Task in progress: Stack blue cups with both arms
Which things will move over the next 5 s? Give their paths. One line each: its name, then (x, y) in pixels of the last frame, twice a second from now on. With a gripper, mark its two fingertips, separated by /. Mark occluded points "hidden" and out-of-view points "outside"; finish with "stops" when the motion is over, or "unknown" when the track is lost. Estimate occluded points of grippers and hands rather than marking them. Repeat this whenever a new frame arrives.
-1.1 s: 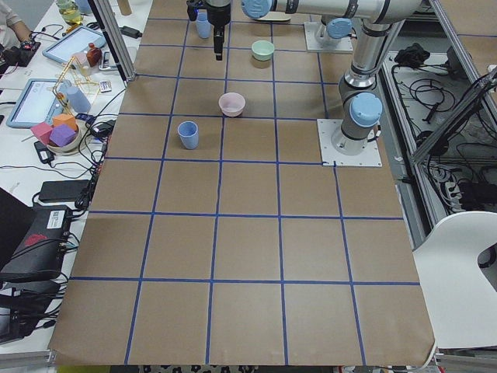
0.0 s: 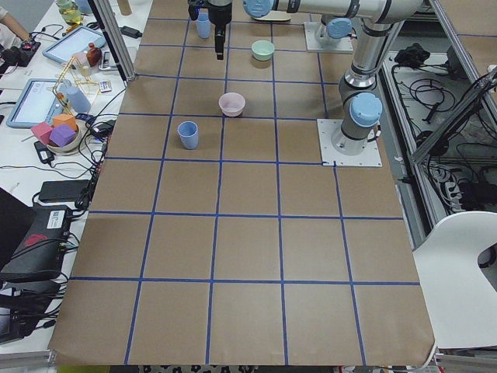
blue cup: (188, 135) (188, 135) (187, 135) (186, 134) (184, 133) (199, 91) (218, 79) (238, 72) (247, 69) stops
blue cup: (203, 26) hidden hidden hidden (203, 26) hidden hidden (214, 4) (221, 9) (233, 17) (243, 27)
left gripper: (220, 60)/(220, 55) (202, 81)/(203, 75) (188, 100)/(189, 94) (185, 115)/(185, 109) (181, 130)/(182, 125) (197, 86)/(198, 82) (215, 74)/(216, 70) (233, 67)/(234, 63) (239, 61)/(240, 57) (235, 56)/(236, 51) (233, 53)/(233, 48)
right gripper: outside outside outside outside (203, 19)/(203, 15) outside outside outside outside outside (243, 19)/(243, 15)

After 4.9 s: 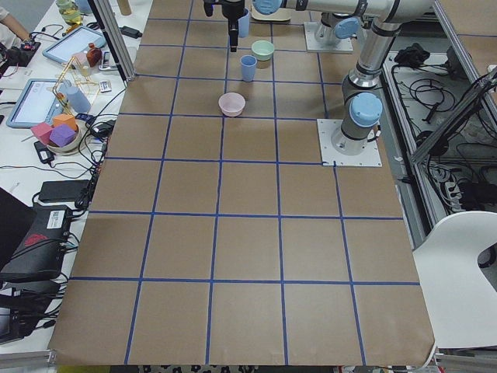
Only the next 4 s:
blue cup: (242, 23) (243, 36) (244, 47) (247, 52) (249, 57) stops
right gripper: (242, 15)/(242, 12) (244, 28)/(244, 24) (245, 38)/(245, 34) (246, 40)/(246, 36) (246, 42)/(246, 37) (247, 43)/(247, 38) outside outside outside

